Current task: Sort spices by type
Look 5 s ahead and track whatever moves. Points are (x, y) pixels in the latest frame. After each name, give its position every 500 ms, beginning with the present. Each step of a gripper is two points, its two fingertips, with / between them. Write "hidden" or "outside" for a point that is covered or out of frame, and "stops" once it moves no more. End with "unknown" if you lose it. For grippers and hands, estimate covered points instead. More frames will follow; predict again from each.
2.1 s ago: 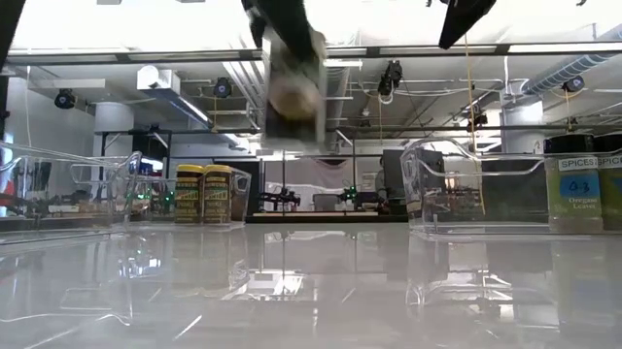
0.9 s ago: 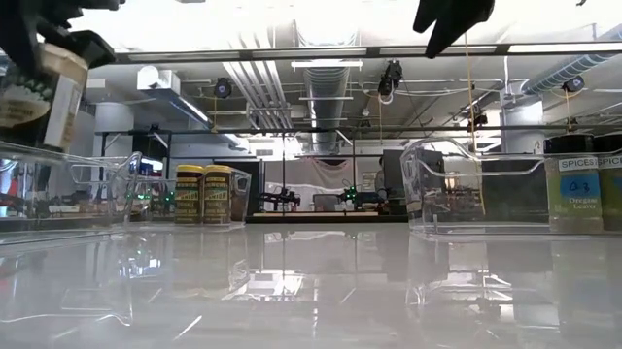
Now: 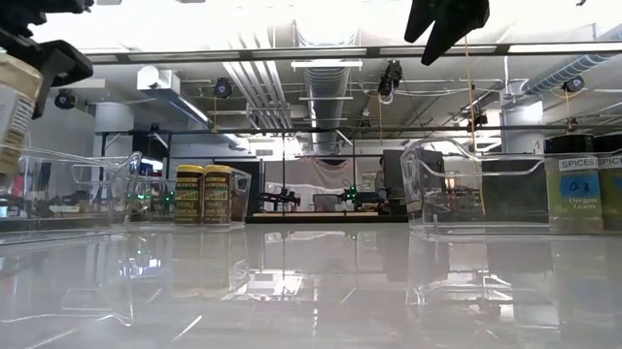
spice jar with tan lid and dark label: (5, 117) (2, 136) (0, 144) (0, 153) hidden hidden hidden hidden hidden hidden hidden
robot's left gripper: (25, 113)/outside (13, 131)/outside (2, 143)/outside outside outside outside outside (123, 110)/(85, 86) (125, 136)/(120, 133) (72, 153)/(71, 163) (46, 152)/(52, 163)
robot's right gripper: (409, 43)/(423, 64) (409, 43)/(424, 64) (408, 44)/(425, 65) (407, 43)/(425, 65) (407, 44)/(425, 66) (406, 45)/(425, 67) (398, 44)/(418, 64) (393, 43)/(414, 64) stops

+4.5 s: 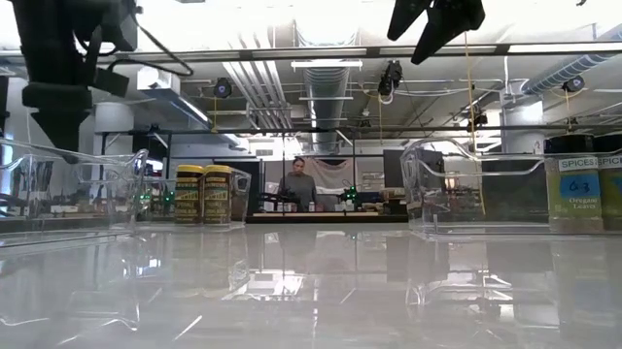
robot's left gripper: (72, 153)/(71, 163) (46, 152)/(52, 163) (33, 152)/(41, 166) (41, 152)/(54, 165) (107, 107)/(121, 99) (186, 48)/(185, 30) (195, 32)/(195, 29) (205, 60)/(204, 57) (260, 25)/(259, 22) (216, 26)/(215, 23) (194, 30)/(193, 27)
robot's right gripper: (391, 41)/(413, 63) (389, 40)/(411, 62) (390, 37)/(413, 61) (389, 37)/(412, 61) (370, 20)/(395, 51) outside/(318, 20) outside (414, 40)/(414, 40) (441, 66)/(441, 66) (458, 14)/(458, 14) (472, 10)/(472, 10)

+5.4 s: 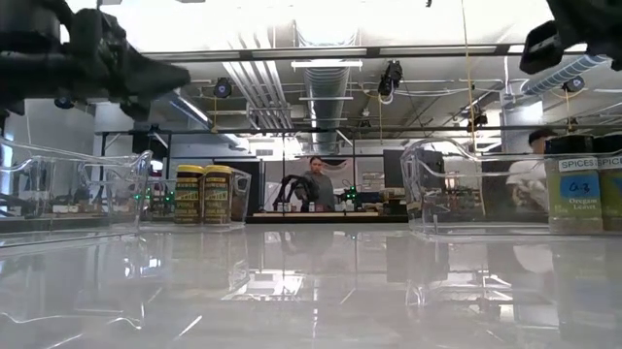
robot's left gripper: (190, 77)/(189, 74) (166, 85)/(165, 82) (157, 95)/(155, 93) stops
robot's right gripper: outside outside (533, 21)/(533, 21) (535, 76)/(535, 76) stops

